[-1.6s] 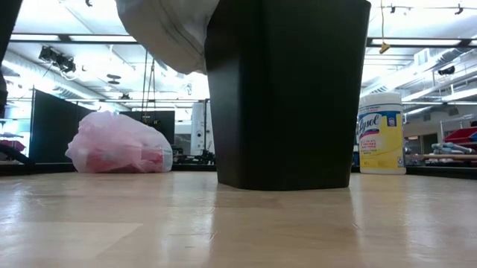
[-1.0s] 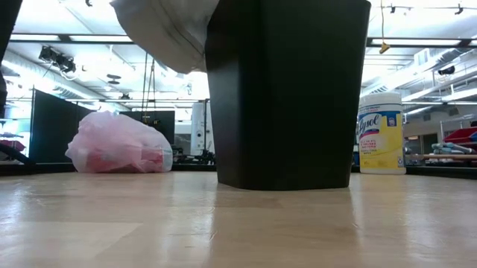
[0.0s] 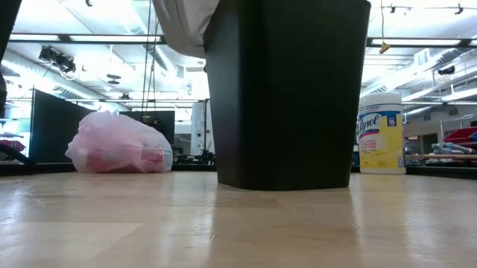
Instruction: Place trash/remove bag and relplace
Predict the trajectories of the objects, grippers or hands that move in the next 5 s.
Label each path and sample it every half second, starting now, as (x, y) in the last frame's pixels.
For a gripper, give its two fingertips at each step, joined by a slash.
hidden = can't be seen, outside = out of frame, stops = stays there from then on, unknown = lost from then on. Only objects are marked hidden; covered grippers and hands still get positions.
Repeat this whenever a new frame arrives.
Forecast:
white trash bag: (198, 10) (205, 6) (212, 2) (214, 2) (211, 3) hidden hidden hidden (302, 2) (292, 2) (293, 2)
right gripper: outside outside outside outside outside outside (373, 6)/(383, 7) (381, 19)/(388, 19) (389, 31)/(394, 32) outside outside

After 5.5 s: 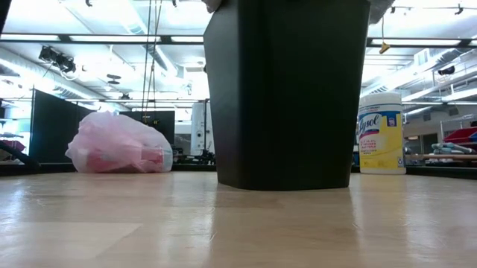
black trash bin: (285, 88) (285, 88) (285, 88) (285, 88) (285, 88) (285, 88) (285, 88) (291, 88) (306, 88) (315, 88) (323, 88)
white trash bag: (297, 2) (301, 2) (304, 2) (304, 2) (300, 2) (279, 4) (273, 8) (281, 12) (294, 15) (302, 14) (309, 14)
left gripper: outside outside outside outside outside (186, 25)/(193, 20) (189, 44)/(196, 38) (201, 65)/(209, 55) (210, 78)/(218, 67) (217, 74)/(224, 61) (223, 69)/(230, 55)

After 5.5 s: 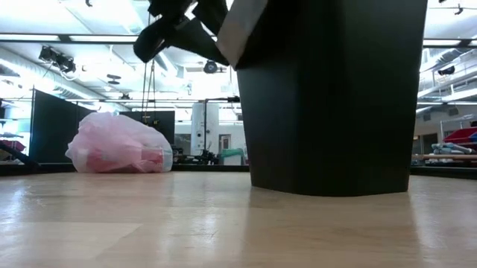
black trash bin: (331, 88) (331, 88) (331, 88) (340, 88) (363, 89) (342, 88) (322, 87) (313, 87) (320, 88) (327, 89) (327, 89)
white trash bag: (317, 13) (317, 17) (318, 17) (330, 14) (351, 10) (336, 15) (322, 19) (315, 22) (322, 20) (327, 19) (329, 19)
left gripper: (230, 65)/(236, 48) (224, 83)/(230, 62) (230, 77)/(236, 56) (258, 36)/(261, 21) (264, 7)/(271, 3) (282, 26)/(284, 19) (300, 44)/(298, 35) (312, 51)/(308, 40) (318, 40)/(314, 30) (322, 33)/(319, 22) (322, 35)/(319, 26)
right gripper: outside outside outside outside outside outside outside (375, 48)/(374, 39) (385, 58)/(384, 48) (395, 69)/(393, 59) (401, 83)/(398, 76)

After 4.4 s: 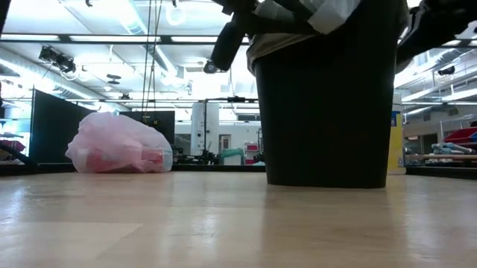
black trash bin: (326, 89) (327, 89) (328, 89) (327, 90) (327, 90) (329, 91) (330, 92) (335, 92) (340, 93) (330, 95) (330, 94)
white trash bag: (326, 19) (328, 19) (333, 18) (333, 21) (333, 25) (333, 28) (333, 30) (336, 38) (340, 46) (333, 61) (335, 63)
left gripper: (322, 32)/(319, 21) (322, 35)/(319, 26) (325, 28)/(323, 18) (321, 39)/(319, 27) (314, 56)/(314, 42) (308, 61)/(311, 47) (302, 65)/(309, 51) (300, 73)/(303, 63) (297, 81)/(297, 74) (266, 110)/(269, 103) (256, 74)/(260, 69)
right gripper: (394, 65)/(392, 55) (399, 83)/(396, 76) (413, 46)/(412, 39) (411, 11)/(408, 2) (406, 9)/(402, 1) (405, 12)/(402, 4) (404, 15)/(401, 7) (413, 42)/(410, 33) (422, 69)/(418, 60) (411, 92)/(407, 86) (425, 95)/(417, 68)

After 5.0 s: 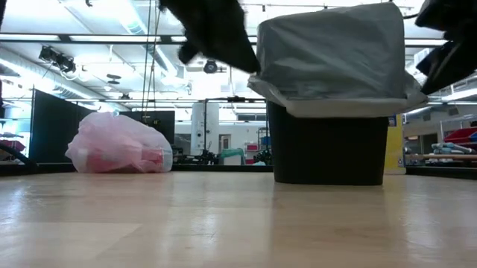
black trash bin: (330, 94) (330, 94) (330, 94) (330, 94) (333, 94) (338, 94) (338, 94) (339, 94) (341, 94) (343, 94) (345, 95)
white trash bag: (335, 63) (335, 63) (335, 63) (335, 62) (340, 60) (347, 60) (349, 60) (349, 61) (351, 68) (355, 79) (358, 88)
left gripper: (256, 74)/(260, 69) (256, 76)/(260, 71) (255, 79)/(259, 74) (256, 87)/(260, 81) (261, 116)/(265, 110) (252, 133)/(257, 127) (246, 122)/(250, 117) (267, 104)/(272, 98) (274, 109)/(279, 103) (270, 129)/(276, 123) (264, 130)/(269, 125)
right gripper: (425, 95)/(417, 68) (415, 84)/(409, 63) (406, 73)/(402, 58) (401, 69)/(398, 58) (402, 105)/(399, 94) (406, 145)/(404, 138) (422, 138)/(417, 131) (424, 92)/(419, 83) (429, 83)/(423, 74) (435, 99)/(429, 91) (439, 106)/(433, 98)

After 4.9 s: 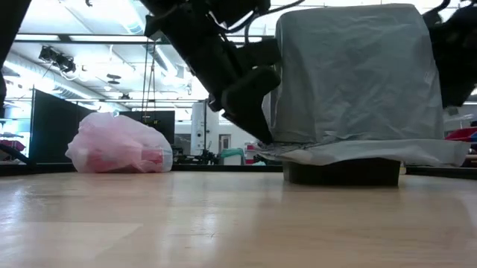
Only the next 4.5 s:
left gripper: (268, 144)/(273, 139) (251, 74)/(256, 69) (235, 31)/(239, 26) (221, 27)/(226, 22) (215, 31)/(219, 26) (212, 33)/(216, 28) (213, 33)/(217, 28) (221, 22)/(226, 17) (232, 17)/(236, 12) (254, 68)/(259, 63)
right gripper: (440, 112)/(434, 104) (436, 83)/(432, 73) (424, 47)/(420, 38) (433, 51)/(430, 44) (446, 110)/(442, 103) (458, 148)/(453, 140) (473, 132)/(468, 126) (464, 83)/(460, 77) (440, 60)/(434, 51) (438, 65)/(432, 55)

